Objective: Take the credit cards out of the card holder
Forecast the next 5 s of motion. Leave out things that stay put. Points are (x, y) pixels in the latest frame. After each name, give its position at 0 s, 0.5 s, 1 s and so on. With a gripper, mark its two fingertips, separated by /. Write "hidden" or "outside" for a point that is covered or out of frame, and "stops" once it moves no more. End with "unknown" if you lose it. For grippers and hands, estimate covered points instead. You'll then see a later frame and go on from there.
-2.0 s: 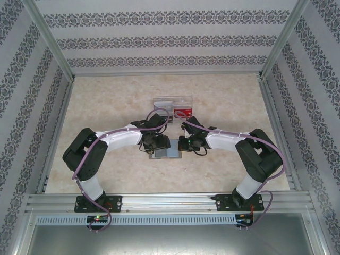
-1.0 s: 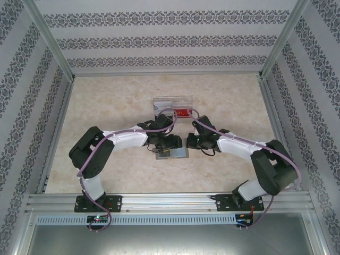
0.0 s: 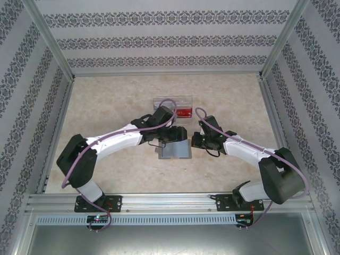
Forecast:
left gripper: (173, 140)/(171, 142) (167, 145)/(165, 146) (165, 147)/(163, 149) (164, 148)/(162, 149) (164, 148)/(161, 149) (164, 147)/(161, 148) (164, 147)/(162, 148) (169, 146)/(167, 148) (173, 146)/(171, 148) (177, 144)/(175, 146) (182, 139)/(180, 141)
right gripper: (193, 143)/(193, 146) (190, 147)/(191, 149) (189, 149)/(189, 151) (189, 149)/(189, 151) (188, 149)/(189, 151) (188, 149)/(189, 151) (189, 149)/(189, 151) (191, 148)/(191, 150) (193, 147)/(194, 150) (196, 147)/(196, 149) (200, 147)/(200, 150)

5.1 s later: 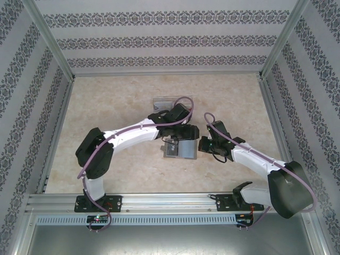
left gripper: (183, 138)/(181, 140) (165, 144)/(163, 145) (165, 147)/(163, 148) stops
right gripper: (200, 147)/(201, 150) (189, 144)/(191, 149) (181, 145)/(184, 150) stops

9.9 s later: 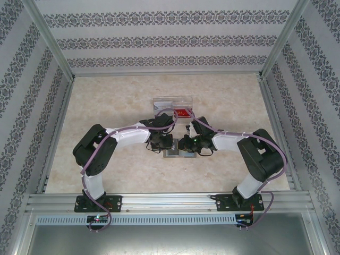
black VIP card: (173, 147) (173, 147) (173, 147) (173, 147) (174, 148) (175, 148) (175, 148) (175, 148) (177, 147) (178, 147) (183, 146)
right gripper: (178, 145)/(181, 150) (178, 145)/(181, 151) (181, 146)/(184, 151) (183, 146)/(185, 151) (182, 146)/(184, 151) (181, 146)/(184, 151) (181, 145)/(183, 150) (181, 146)/(182, 150) (181, 146)/(182, 149) (182, 147)/(183, 149) (186, 146)/(187, 148)

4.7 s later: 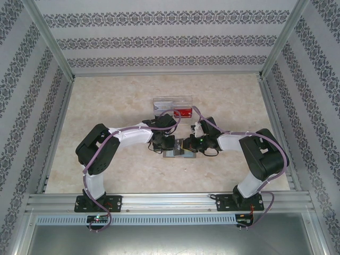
black VIP card: (178, 147) (186, 146) (191, 145) hidden hidden hidden hidden hidden hidden hidden hidden
left gripper: (167, 149)/(165, 150) (167, 149)/(165, 150) (164, 146)/(162, 147) (145, 133)/(143, 135) (127, 120)/(125, 122) (116, 113)/(114, 114) stops
right gripper: (182, 147)/(183, 148) (189, 146)/(190, 147) (193, 143)/(193, 144) (181, 131)/(182, 133) (169, 120)/(170, 122) (161, 114)/(162, 116) (158, 116)/(160, 118) (159, 117)/(160, 118) (159, 117)/(161, 119) (162, 116)/(163, 118) (173, 113)/(176, 114)

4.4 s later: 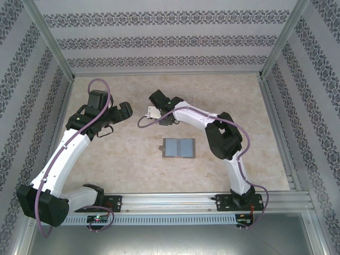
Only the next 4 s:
left gripper: (112, 114)/(110, 115) (113, 113)/(111, 114) (115, 112)/(113, 113) (116, 112)/(114, 113) (115, 115)/(113, 114) (103, 119)/(100, 119) (98, 117)/(95, 118) (99, 118)/(97, 119) (104, 119)/(101, 119)
right gripper: (159, 117)/(161, 119) (170, 114)/(173, 115) (181, 111)/(186, 111) (199, 111)/(204, 110) (242, 124)/(249, 125) (239, 119)/(246, 120) (235, 117)/(243, 117) stops

